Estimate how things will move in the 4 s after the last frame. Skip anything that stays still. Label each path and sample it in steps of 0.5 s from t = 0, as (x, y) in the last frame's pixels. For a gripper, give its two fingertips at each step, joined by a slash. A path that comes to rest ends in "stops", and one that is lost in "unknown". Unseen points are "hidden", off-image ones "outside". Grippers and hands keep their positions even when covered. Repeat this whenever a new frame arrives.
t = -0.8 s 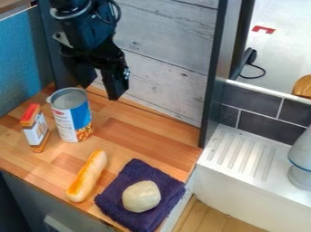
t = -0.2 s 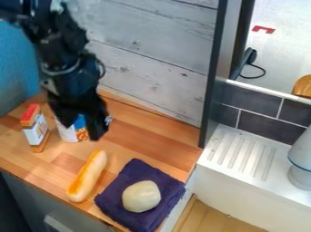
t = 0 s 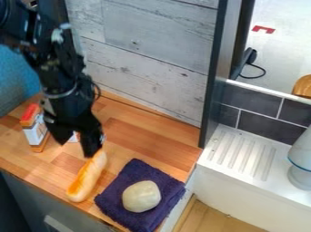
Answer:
toy bread roll: (87, 176) (87, 176) (90, 176) (92, 176) (100, 168) (119, 149) (137, 129) (145, 126) (145, 134)
black robot gripper: (62, 144)/(88, 157) (66, 166)/(92, 176) (78, 176)/(103, 187) (78, 179)/(100, 190) (86, 172)/(104, 183) (105, 152)/(119, 162) (125, 131)/(134, 142) (134, 128)/(139, 138) (135, 135)/(139, 146)

